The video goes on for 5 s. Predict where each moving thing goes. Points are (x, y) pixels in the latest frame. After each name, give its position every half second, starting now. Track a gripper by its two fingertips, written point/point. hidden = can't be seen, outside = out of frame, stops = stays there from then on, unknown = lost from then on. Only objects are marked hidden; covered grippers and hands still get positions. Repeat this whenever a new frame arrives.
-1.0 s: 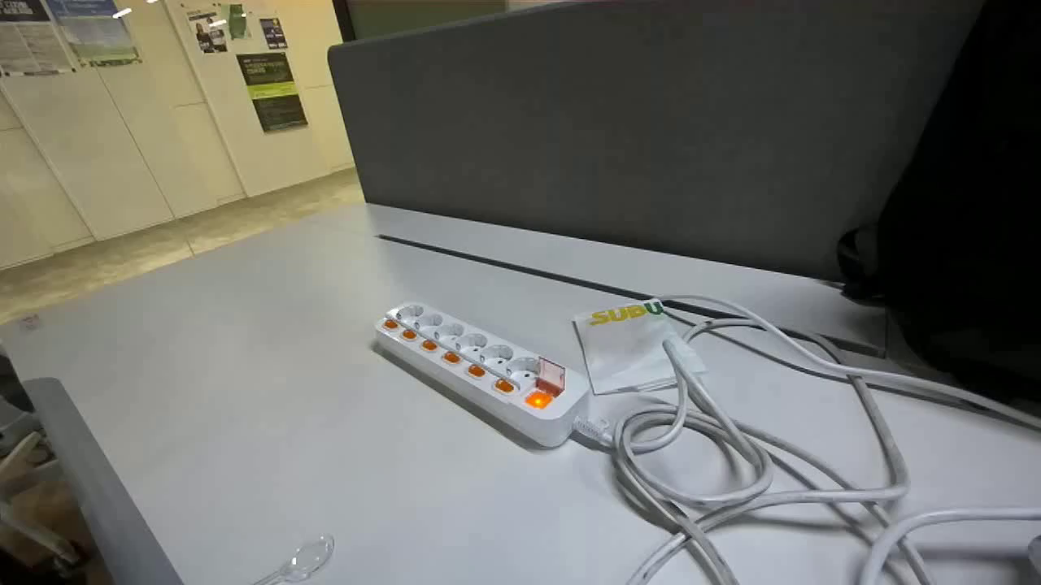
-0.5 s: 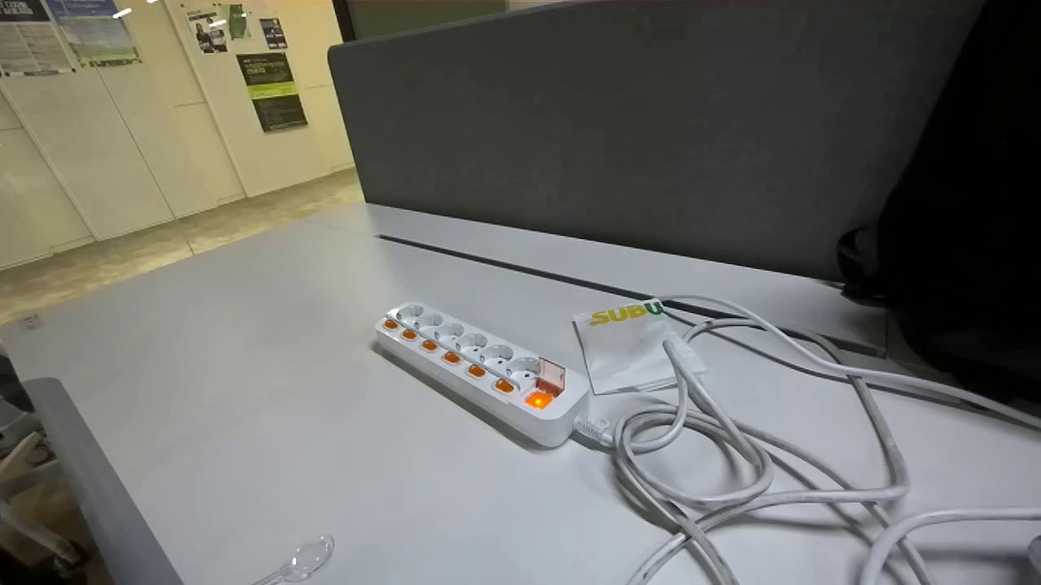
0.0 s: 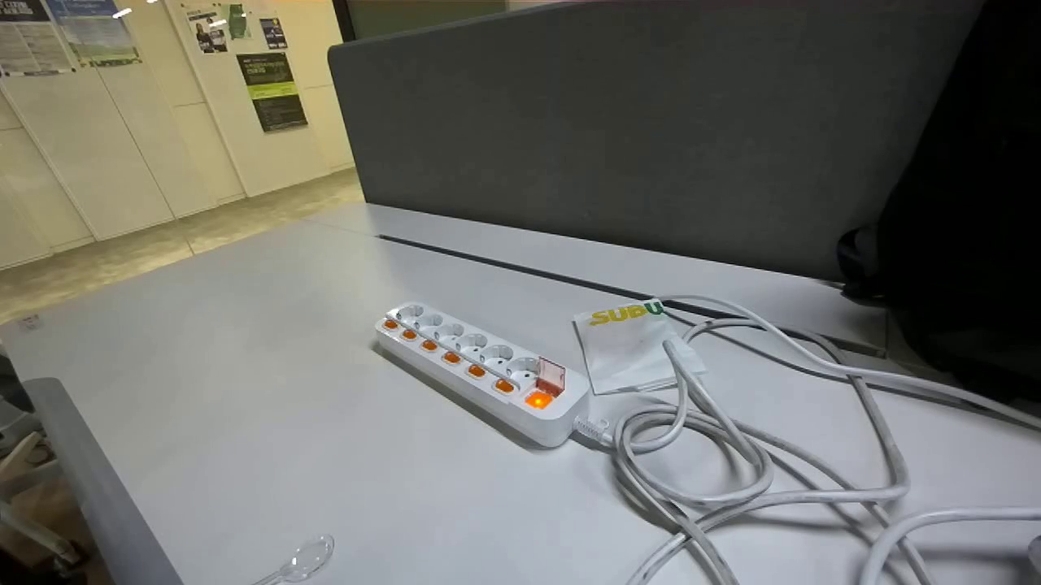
gripper: outside (16, 63)/outside (207, 102)/(180, 119) (325, 172)/(320, 171) (360, 208)/(360, 208) (369, 253)/(369, 253) (426, 300)/(426, 299) (448, 314)/(448, 314) (458, 330)/(458, 330) (474, 350)/(473, 350) (472, 358)/(471, 357)

